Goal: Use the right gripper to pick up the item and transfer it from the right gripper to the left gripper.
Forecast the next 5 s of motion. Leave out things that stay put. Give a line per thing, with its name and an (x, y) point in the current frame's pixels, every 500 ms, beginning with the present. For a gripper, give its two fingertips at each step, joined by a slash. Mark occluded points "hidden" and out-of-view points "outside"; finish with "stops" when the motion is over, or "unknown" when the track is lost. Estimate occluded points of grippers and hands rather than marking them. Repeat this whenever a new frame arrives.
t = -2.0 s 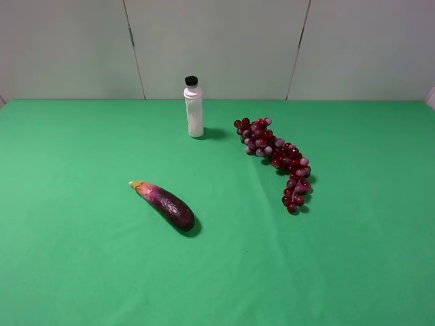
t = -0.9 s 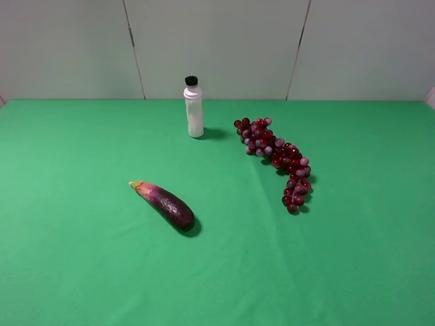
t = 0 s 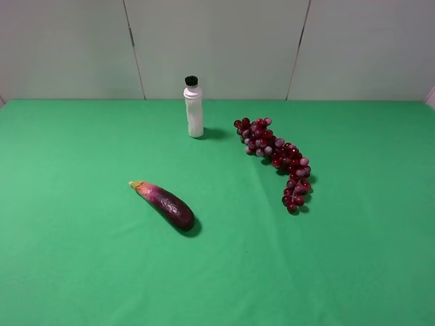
bunch of red grapes: (277, 157) (277, 157) (277, 157) (277, 157) (277, 157) (277, 157) (277, 157) (276, 154) (277, 147) (290, 135) (264, 129)
right gripper: outside outside outside (298, 157)/(346, 156) (266, 160)/(309, 152) (267, 164)/(305, 152) (265, 171)/(298, 157) (268, 164)/(287, 156) (269, 151)/(286, 144) (280, 132)/(292, 127) (263, 127)/(275, 123)

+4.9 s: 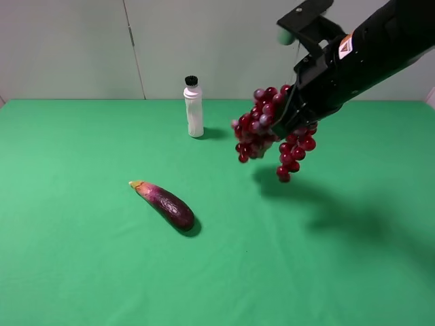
bunch of red grapes: (273, 128) (235, 135) (234, 137) (232, 134) (231, 132) (232, 136) stops
left gripper: outside outside outside outside (37, 113)/(75, 151) (106, 101)/(121, 152) (161, 101)/(162, 158) (204, 102)/(210, 156) (217, 105)/(226, 158) (215, 104)/(224, 157) (220, 106)/(229, 158)
right gripper: (273, 128)/(284, 123) (234, 126)/(246, 123) (230, 127)/(243, 124) (229, 124)/(242, 122) (228, 123)/(241, 120) (230, 126)/(243, 123) stops

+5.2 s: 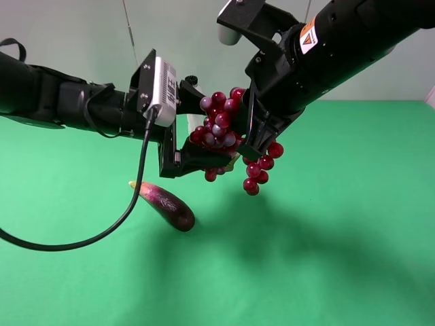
bunch of red grapes: (234, 137) (234, 137) (234, 137) (232, 143) (230, 151) (231, 150) (233, 150) (234, 149) stops
left gripper: (223, 107)/(232, 159) (228, 111)/(238, 156) (229, 123)/(236, 151) (229, 128)/(234, 151) (228, 130)/(233, 153) (229, 129)/(234, 153) (231, 128)/(237, 153) (233, 127)/(238, 153) stops
right gripper: (231, 127)/(244, 124) (231, 127)/(244, 124) (231, 127)/(244, 124) (219, 136)/(259, 124) (236, 138)/(280, 122) (291, 140)/(341, 119) (384, 125)/(414, 105) outside outside outside outside

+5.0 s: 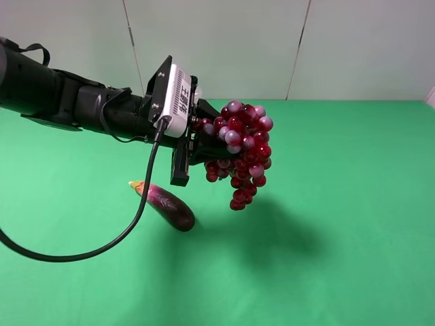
bunch of red grapes: (237, 149) (237, 149) (237, 149) (237, 149) (237, 149) (235, 151) (206, 135) (163, 119) (121, 109) (98, 121) (102, 145)
left gripper: (235, 126)/(240, 152) (235, 126)/(240, 152) (235, 126)/(240, 152) (235, 126)/(240, 152) (235, 126)/(240, 152) (234, 129)/(238, 155) (204, 119)/(208, 139) (161, 106)/(168, 119) (119, 96)/(130, 103) (100, 115)/(115, 121) (101, 142)/(118, 147)

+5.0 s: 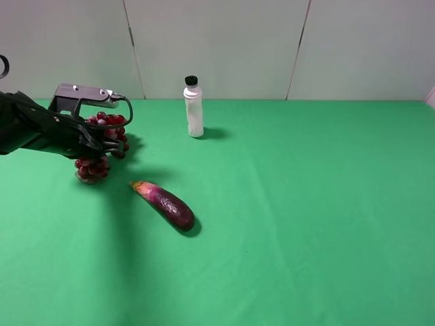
left gripper: (102, 142)/(118, 147) (91, 140)/(120, 150) (94, 116)/(119, 123) (96, 92)/(118, 96) (67, 83)/(96, 86) (13, 117)/(47, 121) outside outside outside outside outside

